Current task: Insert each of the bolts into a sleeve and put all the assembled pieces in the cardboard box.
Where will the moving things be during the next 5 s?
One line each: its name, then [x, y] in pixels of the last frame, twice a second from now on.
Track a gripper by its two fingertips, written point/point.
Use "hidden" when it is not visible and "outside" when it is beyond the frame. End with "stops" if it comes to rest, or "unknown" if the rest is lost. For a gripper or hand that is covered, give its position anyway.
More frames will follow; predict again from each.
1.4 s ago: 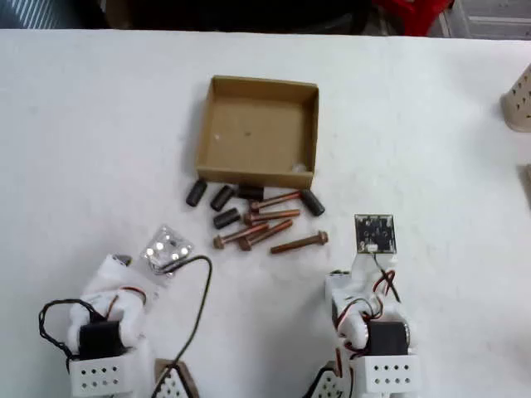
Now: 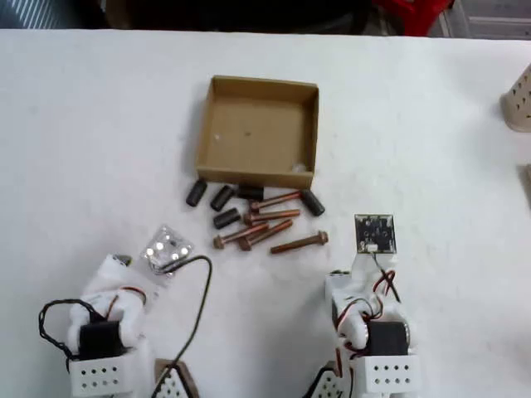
copper-colored bolt: [300, 243] [300, 243] [300, 243] [300, 243] [300, 243] [300, 243] [300, 243] [300, 243] [301, 251] stops
left gripper: [123, 257]/[129, 261] [123, 251]/[130, 255] [123, 245]/[131, 249] [123, 242]/[131, 247] [123, 242]/[130, 247] [122, 242]/[130, 247] [122, 242]/[129, 247] [122, 242]/[129, 247] [107, 235]/[115, 240] [118, 203]/[125, 208] [202, 184]/[209, 195]
right gripper: [336, 273]/[346, 273] [338, 262]/[348, 263] [339, 251]/[351, 253] [332, 239]/[346, 238] [319, 225]/[337, 219] [306, 211]/[327, 201] [304, 207]/[323, 198] [305, 206]/[319, 198] [329, 217]/[343, 212] [373, 247]/[386, 247] [413, 266]/[426, 270]

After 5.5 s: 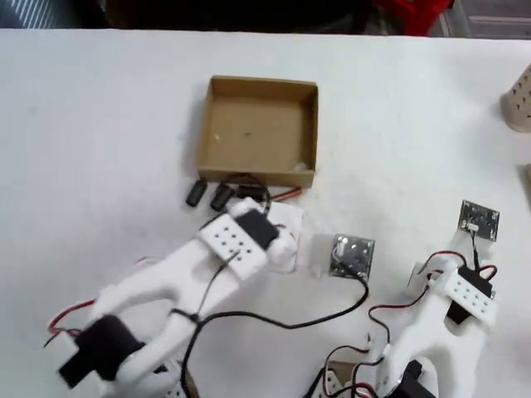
black sleeve: hidden hidden hidden hidden hidden hidden hidden hidden [275, 174] [246, 166] [233, 174]
copper-colored bolt: hidden hidden hidden hidden hidden [275, 216] [198, 200] [159, 198] [159, 199] [159, 200] [161, 203]
left gripper: [280, 234]/[280, 253] [293, 236]/[294, 256] [305, 238]/[307, 259] [304, 242]/[312, 261] [306, 249]/[309, 258] [276, 208]/[284, 216] [196, 190]/[206, 195] [155, 190]/[166, 192] [155, 191]/[166, 192] [155, 192]/[166, 194] [157, 195]/[168, 197]
right gripper: [421, 278]/[434, 283] [421, 277]/[433, 282] [420, 276]/[432, 281] [419, 276]/[431, 281] [418, 277]/[431, 282] [417, 276]/[430, 281] [392, 251]/[405, 255] [321, 201]/[334, 199] [269, 175]/[282, 170] [240, 169]/[253, 163] [227, 177]/[241, 172]

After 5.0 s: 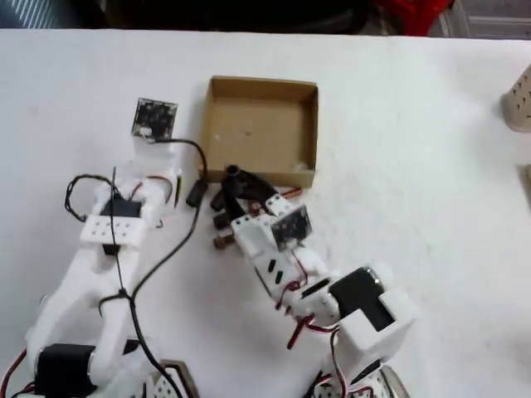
black sleeve: [233, 174] [251, 200] [254, 197] [255, 197] [255, 197] [255, 197] hidden hidden hidden hidden hidden
copper-colored bolt: [161, 203] [184, 205] [180, 165] [192, 144] [228, 152] [238, 157] [252, 162] [254, 163] [253, 166] [252, 171] [249, 179]
left gripper: [157, 195]/[168, 197] [180, 197]/[191, 200] [175, 154]/[187, 153] [185, 133]/[203, 130] [221, 143]/[240, 141] [232, 149]/[251, 147] [246, 151]/[264, 153] [248, 153]/[266, 156] [246, 156]/[264, 159] [245, 163]/[263, 165] [241, 171]/[260, 172]
right gripper: [227, 177]/[241, 172] [244, 205]/[260, 198] [247, 202]/[262, 195] stops

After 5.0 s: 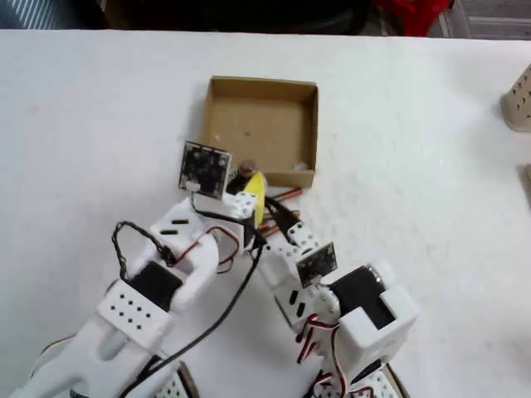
black sleeve: hidden hidden hidden hidden hidden [259, 200] [262, 199] [266, 199] [268, 198] [275, 197] [295, 182]
copper-colored bolt: [249, 179] [255, 190] [254, 197] [256, 199] [257, 201] [260, 202] [263, 201] [266, 200] [268, 200] [274, 199] [295, 188]
left gripper: [241, 171]/[260, 172] [247, 182]/[265, 184] [246, 190]/[264, 192] [244, 191]/[269, 198] [242, 192]/[275, 204] [232, 195]/[269, 209] [188, 206]/[218, 214] [143, 216]/[168, 219] [120, 226]/[137, 228] [124, 240]/[139, 241] [124, 240]/[139, 241]
right gripper: [248, 201]/[263, 195] [248, 201]/[263, 195] [248, 201]/[263, 196] [249, 201]/[265, 195] [250, 201]/[267, 195] [252, 201]/[269, 195] [255, 201]/[272, 194] [257, 200]/[276, 193] [259, 200]/[278, 192] [265, 199]/[285, 190] [287, 184]/[304, 179]

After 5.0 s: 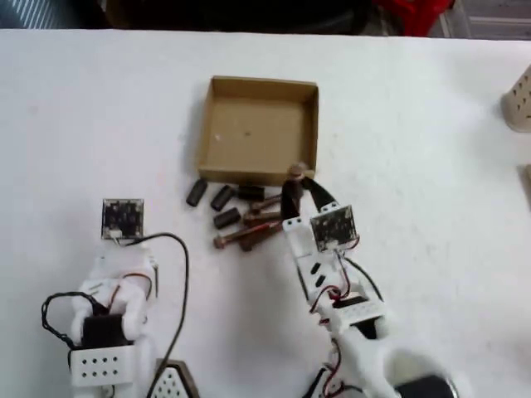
black sleeve: [295, 182] [300, 158] [304, 138] [304, 137] [303, 137] hidden hidden [303, 137] stops
copper-colored bolt: [295, 188] [300, 166] [304, 148] [304, 147] [304, 145] hidden hidden [304, 145] stops
left gripper: [124, 240]/[139, 241] [124, 240]/[139, 241] [124, 240]/[139, 241] [124, 240]/[139, 241] [124, 240]/[139, 241] [114, 241]/[129, 241] [99, 245]/[114, 244] stops
right gripper: [287, 184]/[304, 179] [293, 159]/[309, 154] [298, 138]/[312, 134] [297, 138]/[312, 135] [296, 138]/[311, 135] [286, 125]/[305, 121] [249, 146]/[269, 139] [209, 182]/[227, 173] [193, 193]/[212, 183] [187, 195]/[207, 186] [187, 196]/[206, 186]

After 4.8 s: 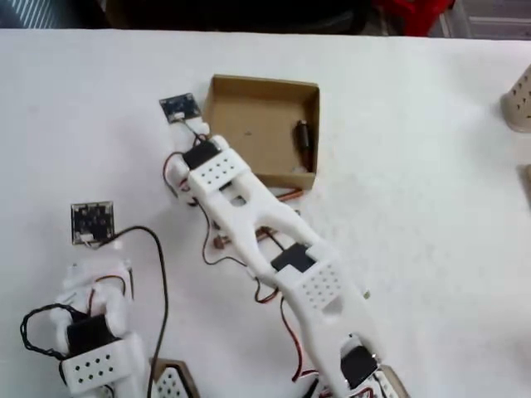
black sleeve: [197, 192] hidden hidden [197, 193] hidden hidden [299, 211] hidden hidden hidden hidden
left gripper: [96, 246]/[111, 245] [96, 246]/[111, 245] [96, 246]/[111, 245] [96, 246]/[111, 245] [96, 246]/[111, 245] [96, 246]/[111, 245] [96, 246]/[111, 245] [111, 228]/[131, 228] [137, 208]/[161, 211] [195, 208]/[216, 213] [229, 230]/[249, 238]
right gripper: [187, 195]/[207, 186] [187, 197]/[206, 186] [187, 196]/[204, 187] [189, 193]/[203, 186] [201, 186]/[215, 179] [220, 175]/[234, 169] [280, 201]/[293, 196] [321, 243]/[334, 238] [350, 277]/[364, 272] [352, 280]/[365, 274] [352, 284]/[365, 277]

